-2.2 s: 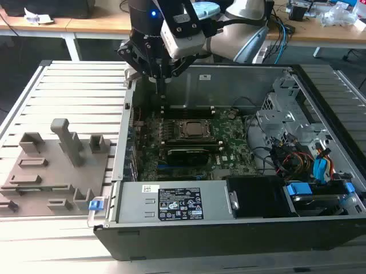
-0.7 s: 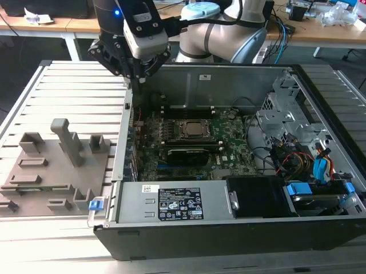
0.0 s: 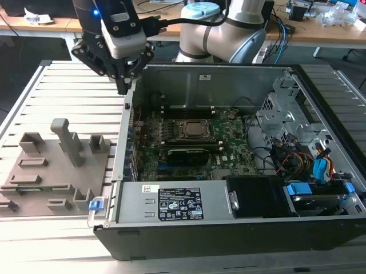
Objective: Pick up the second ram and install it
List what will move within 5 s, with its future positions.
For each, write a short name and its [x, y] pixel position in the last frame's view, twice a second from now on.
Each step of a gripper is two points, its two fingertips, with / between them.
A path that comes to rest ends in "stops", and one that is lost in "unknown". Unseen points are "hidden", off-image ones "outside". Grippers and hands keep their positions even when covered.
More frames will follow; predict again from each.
gripper: [122, 94]/[121, 94] [110, 95]/[110, 95] [100, 95]/[100, 95] [91, 95]/[90, 95] [83, 95]/[83, 95] [75, 96]/[75, 96] [68, 96]/[68, 96] [58, 96]/[57, 96] [48, 97]/[47, 97] [41, 97]/[41, 97] [33, 98]/[33, 98]

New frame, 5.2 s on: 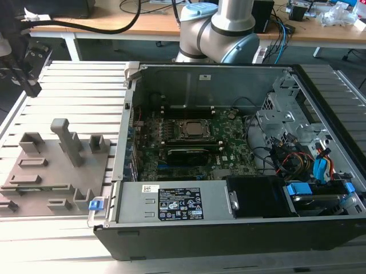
gripper: [32, 98]/[31, 98] [27, 98]/[27, 98] [21, 98]/[20, 98] [16, 100]/[16, 100] [14, 103]/[13, 103] [11, 107]/[10, 107] [6, 115]/[5, 115] [3, 122]/[3, 122] stops

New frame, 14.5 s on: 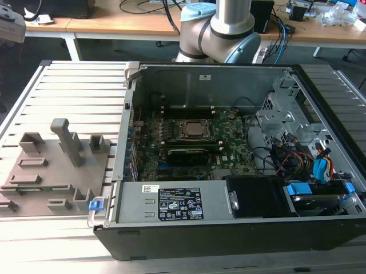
gripper: outside outside outside [2, 124]/outside [3, 126]/outside [5, 128]/outside [6, 129]/outside [7, 130]/outside [7, 132]/[1, 143] [9, 133]/[2, 145] [9, 135]/[3, 146]

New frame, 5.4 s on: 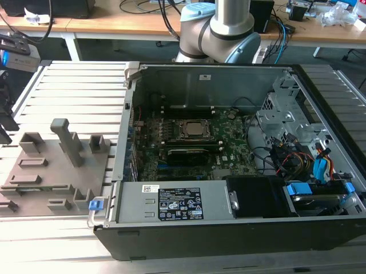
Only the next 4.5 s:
gripper: [10, 135]/[4, 147] [11, 137]/[5, 148] [12, 138]/[6, 150] [13, 140]/[7, 152] [14, 142]/[8, 153] [15, 143]/[9, 155] [16, 145]/[10, 157] [17, 147]/[11, 158] [18, 148]/[12, 159] [18, 151]/[12, 162]

